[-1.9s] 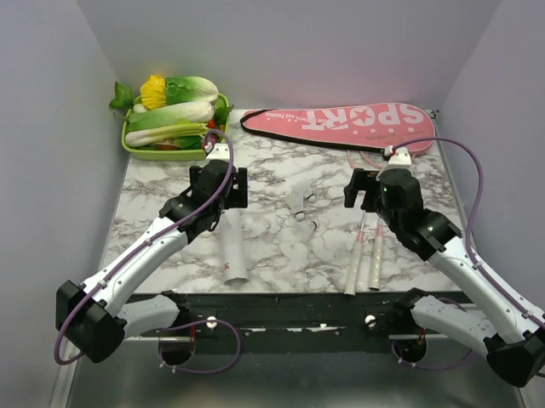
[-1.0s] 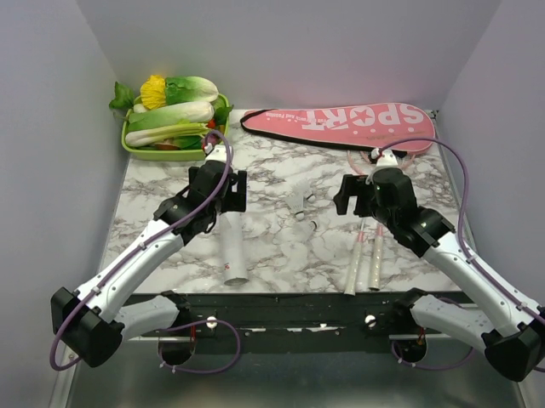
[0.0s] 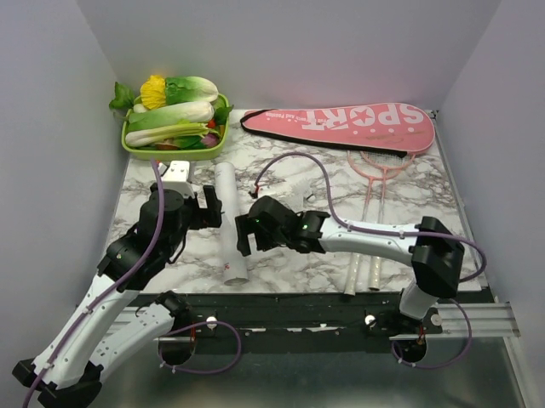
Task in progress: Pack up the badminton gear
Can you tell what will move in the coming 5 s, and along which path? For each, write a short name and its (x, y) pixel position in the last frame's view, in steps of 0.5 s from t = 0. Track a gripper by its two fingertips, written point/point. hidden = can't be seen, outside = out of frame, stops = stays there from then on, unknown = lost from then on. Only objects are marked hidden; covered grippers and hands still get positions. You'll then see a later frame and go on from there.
white shuttlecock tube: (231, 223) (229, 223) (227, 224) (237, 228) (251, 236) (264, 276) (260, 287) (257, 280) (261, 275) (266, 270) (254, 259)
robot's left gripper: (188, 200)/(221, 202) (187, 206)/(219, 209) (188, 206)/(219, 209) (188, 206)/(220, 210) (198, 203)/(228, 214) (247, 227)/(260, 256) (270, 255)/(267, 290) (280, 266)/(274, 301) (286, 262)/(283, 296) (283, 246)/(286, 281) (250, 224)/(269, 251)
robot's right gripper: (239, 246)/(264, 238) (225, 252)/(251, 246) (221, 257)/(245, 251) (235, 260)/(253, 254) (271, 268)/(285, 253) (309, 304)/(314, 283) (307, 312)/(309, 290) (297, 300)/(300, 278) (304, 296)/(308, 272) (303, 292)/(308, 270) (290, 285)/(299, 264)

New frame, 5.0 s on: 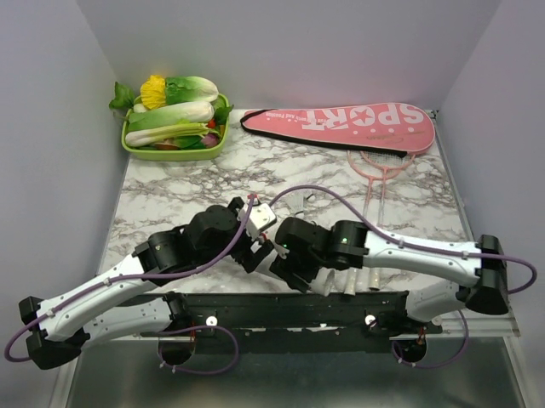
white shuttlecock tube: (254, 259) (241, 249) (243, 247) (243, 246) (243, 246) (243, 246) (243, 245) (242, 249) (244, 249) (250, 243) (240, 259)
robot's left gripper: (251, 223)/(269, 251) (232, 230)/(254, 254) (232, 228)/(255, 252) (245, 224)/(264, 251) (276, 227)/(280, 257) (285, 240)/(285, 268) (282, 249)/(280, 277) (282, 254)/(280, 280) (285, 256)/(284, 276) (291, 237)/(293, 259) (274, 233)/(283, 256)
robot's right gripper: (290, 285)/(299, 264) (272, 275)/(279, 256) (269, 273)/(279, 248) (295, 254)/(314, 230) (323, 269)/(343, 247) (329, 277)/(347, 253) (343, 286)/(355, 258) (345, 289)/(356, 261) (346, 288)/(358, 261) (362, 253)/(376, 228) (337, 237)/(350, 223)

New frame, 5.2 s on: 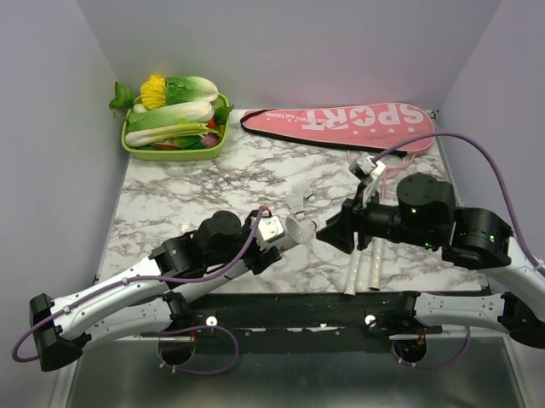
white shuttlecock tube: (236, 266) (235, 271) (237, 276) (237, 278) (238, 279) (243, 280) (241, 279) (238, 279) (238, 277) (236, 275) (231, 269)
robot's left gripper: (272, 235)/(281, 257) (272, 241)/(281, 264) (277, 255)/(281, 280) (278, 257)/(281, 282) (278, 257)/(281, 282) (281, 260)/(283, 285) (280, 260)/(282, 285) (276, 259)/(278, 285) (275, 257)/(278, 283) (276, 257)/(279, 283) (260, 240)/(270, 264)
robot's right gripper: (316, 234)/(326, 223) (290, 232)/(295, 226) (286, 252)/(289, 246) (289, 268)/(291, 261) (292, 268)/(292, 268) (305, 273)/(305, 273) (314, 217)/(314, 217) (340, 190)/(340, 190) (340, 199)/(340, 199) (330, 191)/(344, 192) (308, 219)/(323, 214)

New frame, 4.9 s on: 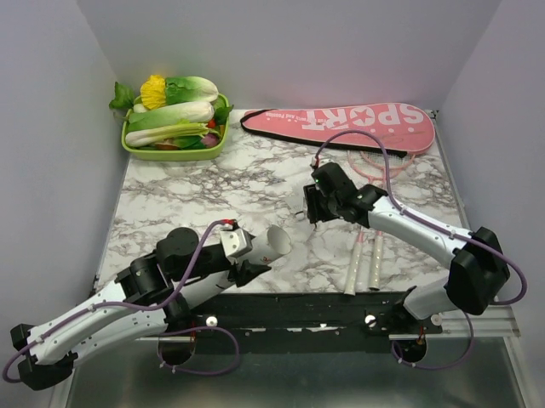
white shuttlecock: (305, 229) (305, 229) hidden hidden hidden (328, 231) (312, 255) (302, 256) (295, 253) hidden hidden
robot's left gripper: (263, 242)/(272, 267) (255, 233)/(266, 257) (255, 233)/(266, 257) (255, 233)/(267, 257) (261, 237)/(271, 260) (274, 248)/(281, 272) (276, 251)/(281, 276) stops
robot's right gripper: (309, 215)/(324, 211) (301, 233)/(316, 226) (298, 228)/(312, 222) (312, 225)/(312, 225) (329, 209)/(329, 209) (340, 218)/(340, 218) (321, 249)/(321, 249) (306, 249)/(306, 249) (293, 251)/(293, 251) (281, 260)/(281, 260) (279, 260)/(284, 254)

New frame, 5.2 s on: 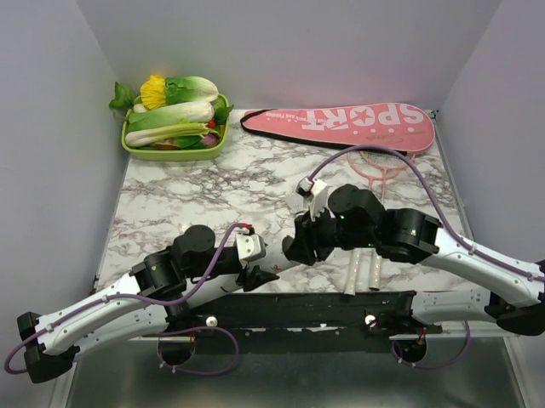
white shuttlecock: hidden (304, 190) (304, 190) (304, 190) (305, 190) (309, 193) (306, 206) (320, 199) (325, 198) (312, 214) (295, 234)
white shuttlecock: (295, 206) (295, 206) (295, 206) (295, 206) (295, 206) (295, 207) (290, 219) (276, 227) hidden hidden hidden
robot's left gripper: (274, 251)/(279, 276) (273, 249)/(279, 274) (269, 246)/(276, 271) (264, 244)/(272, 269) (261, 243)/(269, 269) (261, 243)/(269, 268) (264, 243)/(272, 268) (267, 244)/(275, 269) (277, 249)/(282, 274) stops
robot's right gripper: (285, 255)/(292, 247) (308, 206)/(323, 200) (289, 170)/(309, 168) (289, 171)/(309, 171) (297, 173)/(315, 174) (308, 184)/(315, 184) (310, 198)/(310, 198) (321, 185)/(321, 185) (329, 180)/(329, 180) (305, 198)/(305, 198) (293, 215)/(293, 215)

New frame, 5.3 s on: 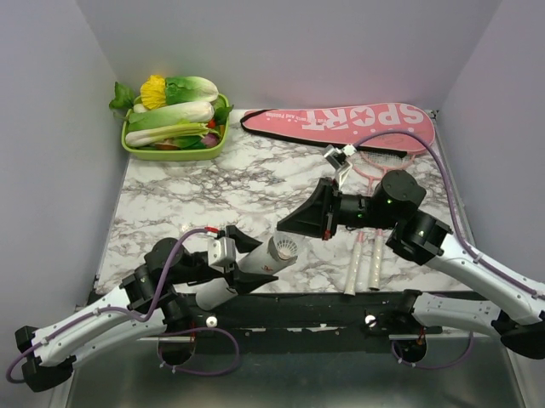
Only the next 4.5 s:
white shuttlecock tube: (246, 272) (246, 275) (244, 274) (230, 264) (216, 256) (212, 253) (211, 253) (217, 255) (225, 258) (232, 266)
white shuttlecock: (285, 247) (277, 253) (272, 254) (256, 234) (232, 216) (225, 211) (224, 210) (238, 214) (256, 220) (278, 232)
white shuttlecock: hidden hidden hidden hidden (265, 252) hidden hidden hidden (295, 221) (321, 190)
robot's left gripper: (275, 249)/(279, 276) (273, 251)/(276, 279) (269, 250)/(273, 278) (247, 229)/(259, 253) (223, 217)/(241, 237) (219, 215)/(238, 234) (219, 214)/(237, 233) (220, 215)/(238, 234) (251, 226)/(264, 248) (265, 236)/(274, 259)
robot's right gripper: (277, 226)/(277, 226) (273, 236)/(274, 225) (292, 210)/(307, 203) (277, 239)/(294, 232) (258, 251)/(275, 242) (258, 254)/(271, 246) (270, 252)/(270, 252) (281, 236)/(281, 236) (313, 209)/(313, 209) (331, 186)/(331, 186)

